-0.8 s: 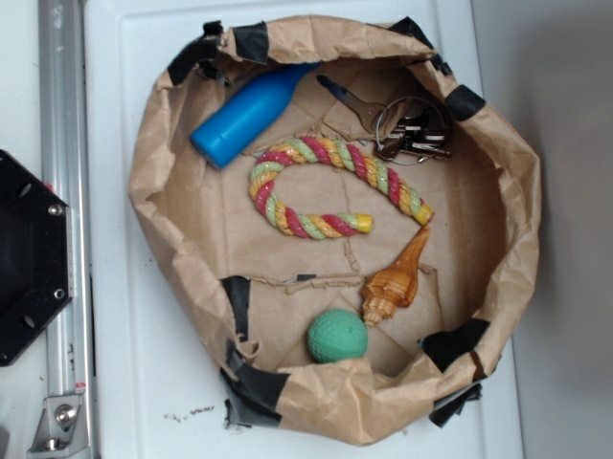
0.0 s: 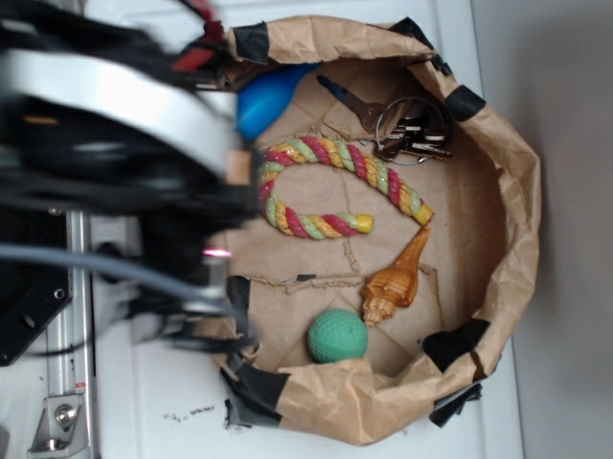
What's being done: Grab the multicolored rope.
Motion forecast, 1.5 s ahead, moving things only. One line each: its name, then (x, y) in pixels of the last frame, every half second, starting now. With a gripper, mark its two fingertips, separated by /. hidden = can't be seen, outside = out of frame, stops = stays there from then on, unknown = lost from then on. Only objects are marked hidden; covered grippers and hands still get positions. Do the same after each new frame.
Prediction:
robot's right gripper: (205, 165)/(193, 288) (340, 164)/(330, 260) (327, 198)/(320, 280) (325, 212)/(323, 263)

